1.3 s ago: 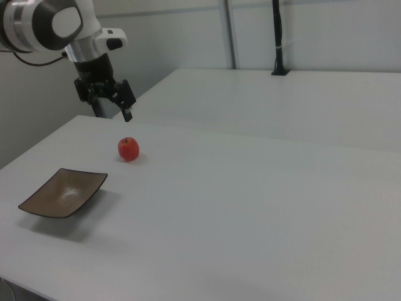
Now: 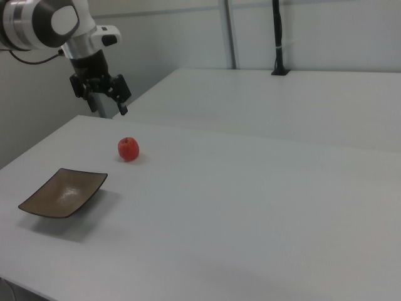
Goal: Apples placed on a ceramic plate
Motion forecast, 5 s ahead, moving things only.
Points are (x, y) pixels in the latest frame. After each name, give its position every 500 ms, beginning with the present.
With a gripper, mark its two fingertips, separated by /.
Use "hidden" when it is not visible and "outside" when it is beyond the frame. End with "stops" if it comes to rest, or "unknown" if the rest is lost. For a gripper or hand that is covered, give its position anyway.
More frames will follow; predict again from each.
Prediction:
red apple: (128, 149) (128, 149) (128, 149) (128, 149) (128, 149) (128, 149) (128, 146) (126, 135) (124, 124) (112, 120) (90, 124)
gripper: (125, 114)/(98, 111) (131, 101)/(106, 100) (131, 103)/(108, 101) (130, 116)/(108, 115) (132, 132)/(111, 133) (137, 143)/(117, 145) (140, 149)/(121, 151) (139, 149)/(123, 151) (137, 139)/(121, 140) (127, 106)/(111, 107) (108, 104)/(91, 103)

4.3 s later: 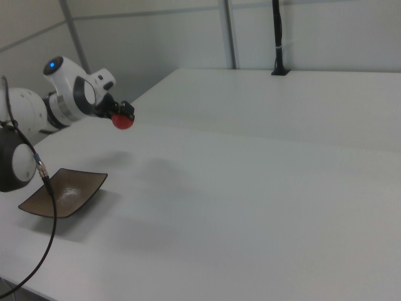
red apple: (123, 118) (101, 122) (79, 126) (60, 137) (51, 168) (60, 183) (62, 187) (65, 191) stops
gripper: (133, 120)/(117, 121) (118, 99)/(101, 99) (97, 117)/(80, 117) (69, 140)/(49, 141) (64, 169)/(44, 171) (72, 184)/(52, 185) (79, 188)/(60, 190) (80, 188)/(58, 189) (78, 180)/(56, 181) (70, 151)/(49, 151) (68, 119)/(50, 112)

